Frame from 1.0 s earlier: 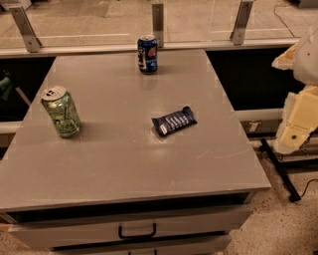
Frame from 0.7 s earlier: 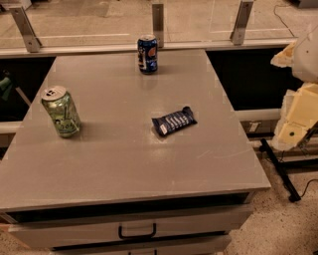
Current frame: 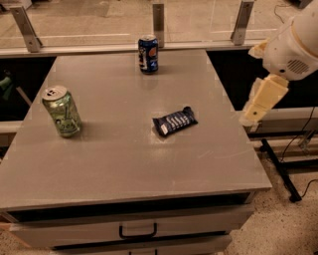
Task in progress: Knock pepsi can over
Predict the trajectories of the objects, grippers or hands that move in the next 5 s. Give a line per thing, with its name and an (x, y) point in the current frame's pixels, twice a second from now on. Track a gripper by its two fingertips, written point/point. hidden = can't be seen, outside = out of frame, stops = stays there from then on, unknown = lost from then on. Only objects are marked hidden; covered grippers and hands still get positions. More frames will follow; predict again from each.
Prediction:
blue pepsi can: (148, 55) (148, 55) (148, 55) (148, 55) (148, 55) (148, 55) (148, 55) (148, 55) (148, 55) (131, 60) (119, 68)
robot gripper: (244, 121)/(250, 52) (213, 98)/(230, 39) (196, 87)/(218, 33) (187, 83)/(210, 31) (170, 80)/(193, 33) (158, 73)/(186, 33) (147, 66)/(176, 35) (139, 67)/(166, 38) (132, 69)/(157, 41) (124, 72)/(141, 39) (129, 69)/(145, 32)

